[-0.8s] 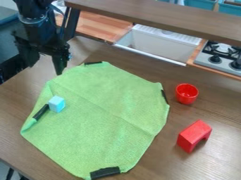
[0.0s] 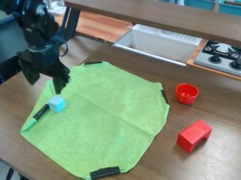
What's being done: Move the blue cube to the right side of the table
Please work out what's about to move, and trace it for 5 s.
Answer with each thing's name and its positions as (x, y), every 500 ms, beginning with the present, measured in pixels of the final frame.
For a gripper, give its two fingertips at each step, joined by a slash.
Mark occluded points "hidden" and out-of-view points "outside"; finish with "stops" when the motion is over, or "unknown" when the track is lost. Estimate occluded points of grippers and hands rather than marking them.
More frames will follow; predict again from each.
light blue cube: (57, 104) (57, 104) (57, 104) (57, 104) (60, 105) (73, 119) (98, 145) (134, 165) (165, 168) (178, 169) (182, 168)
black robot gripper: (32, 84)/(58, 94) (37, 94)/(60, 104) (40, 101)/(62, 111) (46, 106)/(60, 111) (50, 106)/(62, 112) (63, 120)/(77, 128) (87, 144)/(101, 155) (121, 161)/(137, 175) (154, 163)/(169, 178) (163, 162)/(191, 179) (153, 150)/(183, 179)

